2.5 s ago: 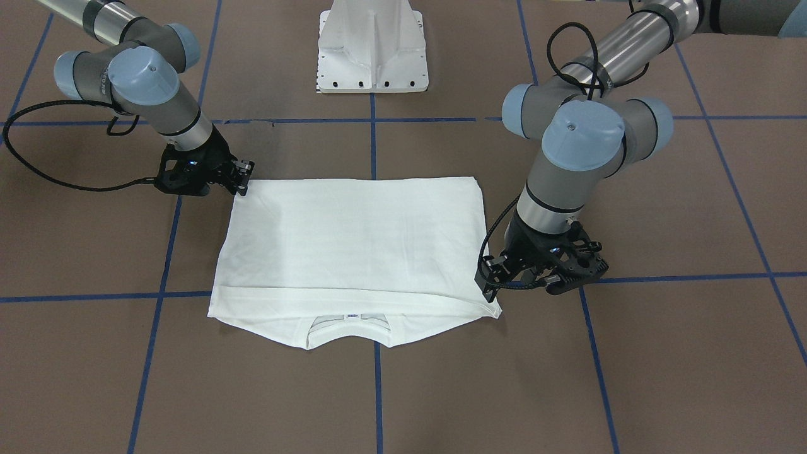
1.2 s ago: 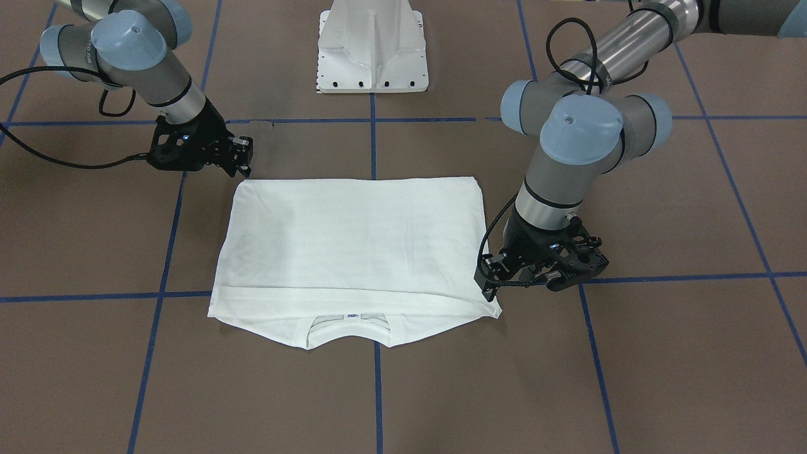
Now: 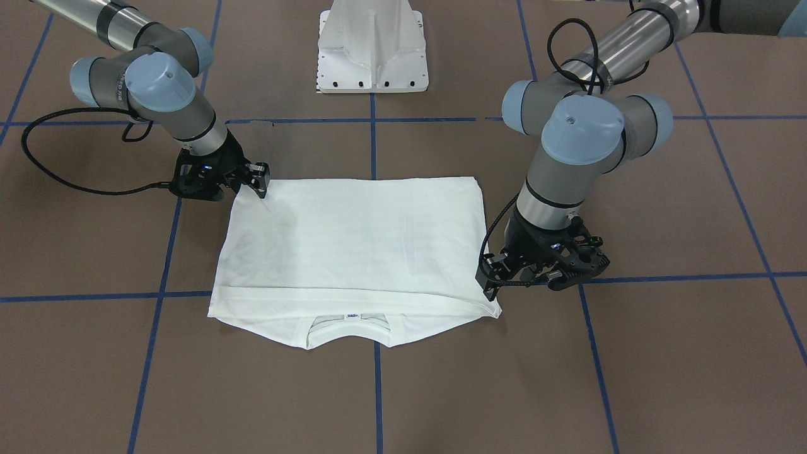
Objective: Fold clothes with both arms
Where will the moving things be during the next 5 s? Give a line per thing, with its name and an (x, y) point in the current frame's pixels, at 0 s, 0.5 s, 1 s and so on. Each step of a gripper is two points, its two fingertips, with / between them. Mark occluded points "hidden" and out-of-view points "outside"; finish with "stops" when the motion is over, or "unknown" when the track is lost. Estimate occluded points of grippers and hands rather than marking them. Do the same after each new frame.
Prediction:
white T-shirt: (354, 256) (354, 256) (354, 256) (354, 256) (354, 256) (354, 256) (353, 256) (318, 224) (281, 190) (244, 157) (241, 154)
robot's right gripper: (266, 195)/(239, 193) (230, 185)/(229, 185) (233, 179)/(228, 178) (264, 185)/(227, 179) (264, 190)/(228, 185) (258, 194)/(240, 191) (247, 192)/(246, 192) (198, 180)/(196, 179) (167, 120)/(165, 119) (198, 56)/(196, 56) (238, 54)/(212, 50)

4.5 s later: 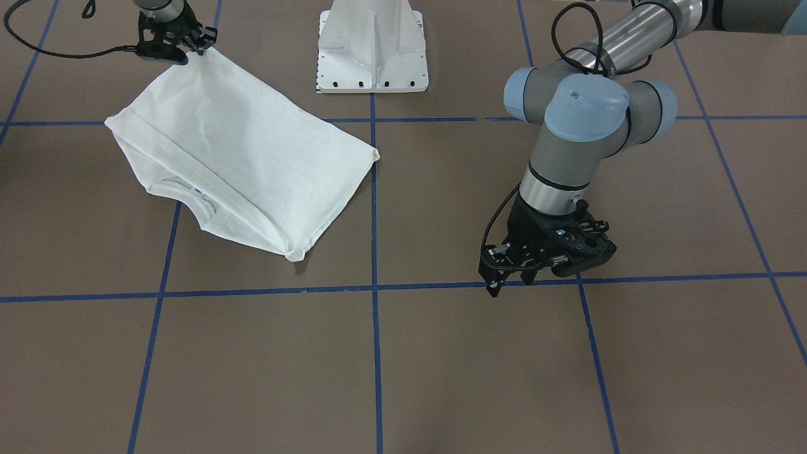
white T-shirt: (241, 154) (241, 154) (241, 155) (241, 155) (241, 155) (241, 155) (241, 155) (241, 155) (264, 168) (292, 183) (323, 220)
robot's left gripper: (524, 283)/(492, 294) (516, 279)/(482, 289) (454, 227)/(415, 234) (400, 167)/(362, 174) (395, 169)/(358, 175) (388, 163)/(353, 168) (382, 155)/(348, 160) (370, 155)/(353, 158) (359, 148)/(356, 148) (397, 190)/(394, 190) (459, 257)/(457, 258)
robot's right gripper: (202, 53)/(198, 53) (241, 56)/(213, 52) (244, 97)/(207, 90) (221, 133)/(183, 126) (221, 134)/(182, 128) (221, 133)/(182, 127) (220, 134)/(181, 128) (220, 133)/(182, 127) (219, 132)/(181, 127) (222, 133)/(184, 128) (235, 144)/(196, 139)

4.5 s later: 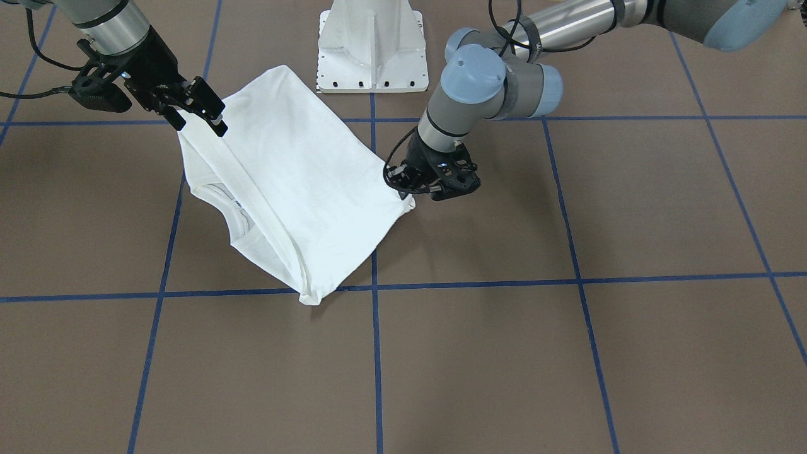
white T-shirt: (294, 184) (326, 223) (358, 262) (374, 285) (375, 294) stops
robot's left gripper: (403, 196)/(400, 196) (462, 262)/(460, 263) (465, 336)/(463, 337) (447, 372)/(444, 372) (442, 385)/(438, 386) (471, 384)/(425, 391) (500, 338)/(455, 342) (533, 259)/(492, 257) (537, 216)/(495, 212) (531, 211)/(490, 207) (521, 207)/(480, 203)
robot's right gripper: (223, 134)/(184, 129) (236, 144)/(197, 139) (238, 149)/(198, 144) (236, 153)/(197, 148) (231, 159)/(192, 153) (242, 162)/(202, 157) (260, 174)/(216, 170) (314, 196)/(266, 191) (350, 205)/(306, 200) (348, 191)/(306, 190) (341, 189)/(299, 189)

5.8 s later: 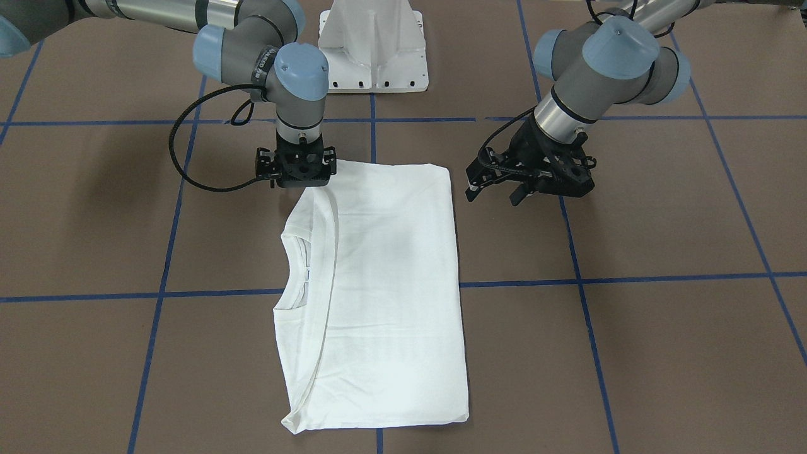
robot's left gripper: (509, 204)/(469, 199) (497, 197)/(456, 192) (490, 193)/(450, 189) (455, 173)/(418, 176) (447, 174)/(413, 181) (450, 174)/(416, 183) (439, 179)/(424, 183) (432, 178)/(430, 179) stops
robot's right gripper: (316, 184)/(274, 186) (279, 177)/(235, 179) (284, 175)/(237, 179) (296, 158)/(249, 164) (302, 156)/(254, 162) (301, 157)/(253, 163) (299, 158)/(252, 163) (299, 157)/(251, 162) (320, 150)/(277, 143) (331, 163)/(297, 143) (328, 171)/(297, 149)

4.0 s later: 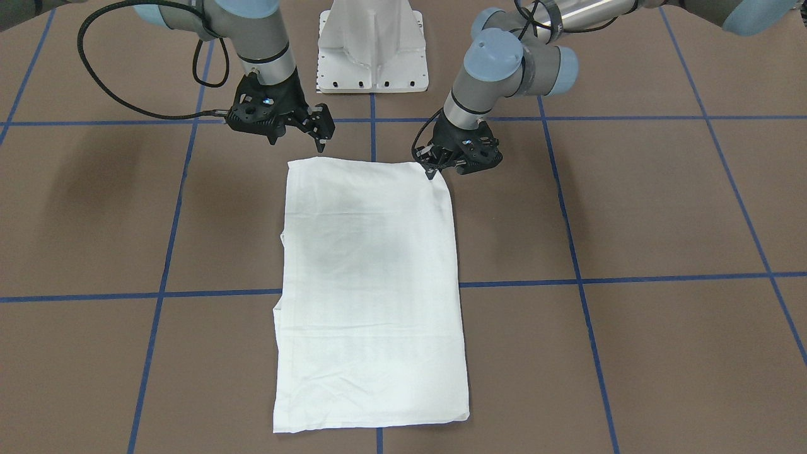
white T-shirt: (371, 299) (371, 298) (371, 298) (371, 298) (370, 297) (370, 297) (369, 296) (369, 295) (371, 259) (373, 216) (375, 192)
robot's left gripper: (431, 177)/(428, 177) (430, 176)/(427, 177) (429, 176)/(426, 177) (427, 174)/(424, 175) (427, 174)/(424, 175) (428, 174)/(425, 175) (428, 174)/(425, 175) (427, 174)/(424, 175) (424, 163)/(421, 164) (412, 101)/(409, 101) (414, 69)/(411, 69)
robot's right gripper: (320, 150)/(276, 144) (331, 163)/(297, 143) (328, 171)/(297, 149) (327, 174)/(296, 152) (330, 177)/(300, 155) (335, 179)/(305, 159) (327, 176)/(313, 166) (321, 169)/(319, 168) (314, 159)/(312, 158) (318, 114)/(316, 113) (320, 71)/(319, 70)

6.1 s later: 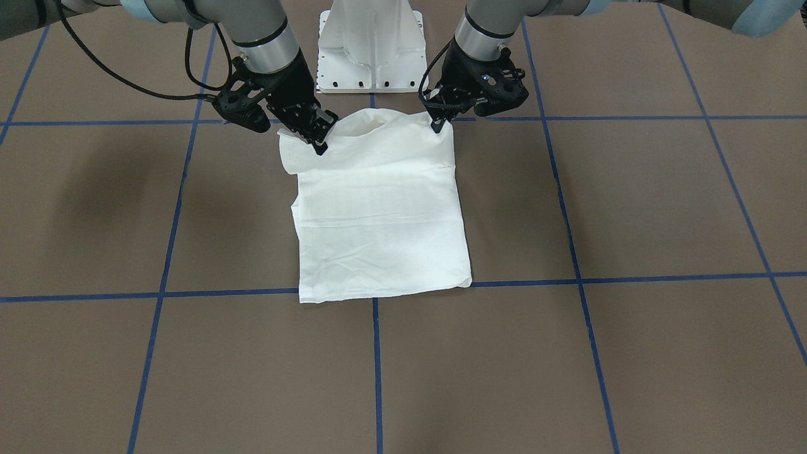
white T-shirt: (378, 208) (380, 221) (381, 234) (383, 241) stops
robot's left gripper: (438, 129)/(435, 129) (446, 174)/(443, 175) (450, 199)/(447, 201) (454, 220)/(451, 221) (471, 225)/(443, 239) (489, 227)/(451, 246) (510, 234)/(470, 252) stops
robot's right gripper: (322, 150)/(321, 149) (322, 193)/(320, 192) (334, 212)/(332, 211) (331, 224)/(328, 223) (342, 233)/(316, 218) (348, 236)/(310, 215) (351, 262)/(311, 243) (355, 274)/(319, 255) (351, 270)/(332, 259) (342, 264)/(341, 264) (323, 268)/(321, 267)

